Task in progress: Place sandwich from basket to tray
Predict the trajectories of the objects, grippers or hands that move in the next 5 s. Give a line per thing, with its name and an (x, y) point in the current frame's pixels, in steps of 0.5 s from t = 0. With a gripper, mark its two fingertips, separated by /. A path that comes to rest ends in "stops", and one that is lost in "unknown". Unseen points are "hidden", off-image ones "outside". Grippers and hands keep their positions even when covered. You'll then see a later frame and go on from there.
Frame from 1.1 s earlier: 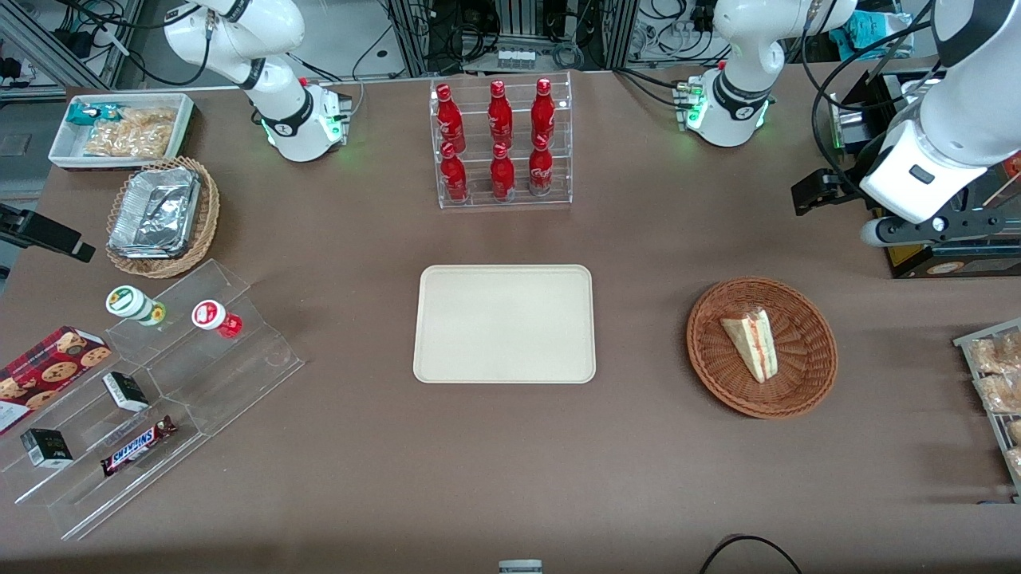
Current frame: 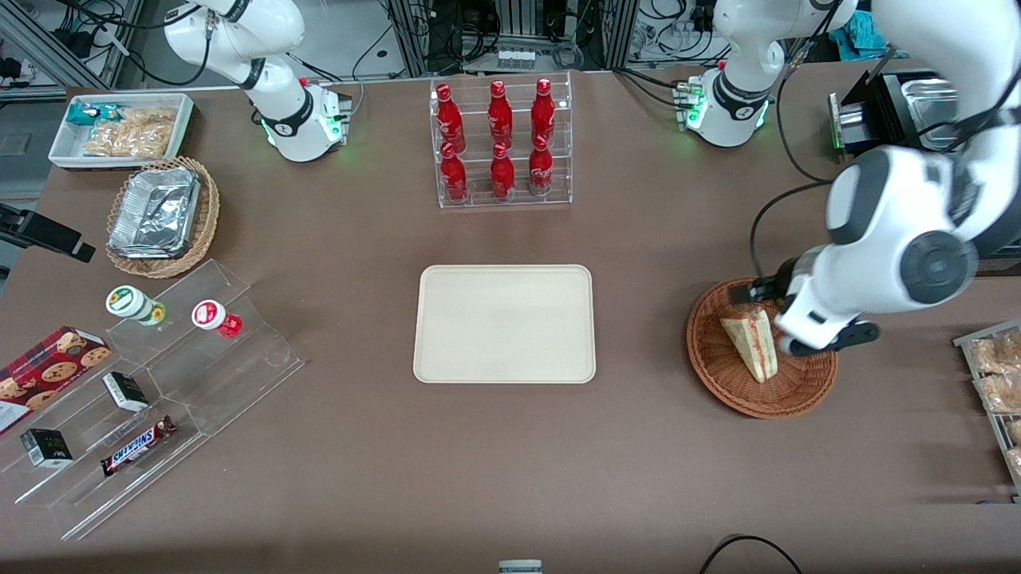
wedge sandwich: (751, 343) (752, 345) (753, 347) (753, 349) (745, 347) (701, 337) (658, 327) (608, 321) (548, 328) (522, 331) (513, 326)
gripper: (737, 292)/(788, 281) (723, 325)/(762, 309) (731, 332)/(770, 315) (739, 344)/(778, 325) (740, 346)/(779, 329) (737, 347)/(763, 336) (725, 341)/(734, 338) (599, 285)/(606, 284) (542, 317)/(549, 316) (516, 315)/(525, 313) (489, 319)/(524, 312)

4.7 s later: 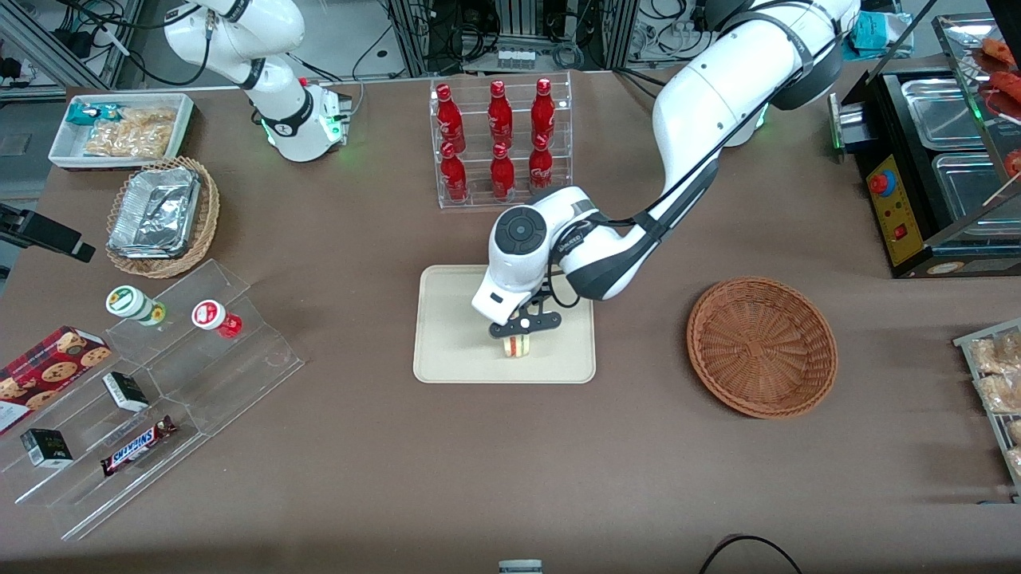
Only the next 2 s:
gripper: (507, 312)/(521, 309) (495, 328)/(538, 318) (631, 307)/(685, 297) (786, 237)/(852, 234) (800, 187)/(870, 182)

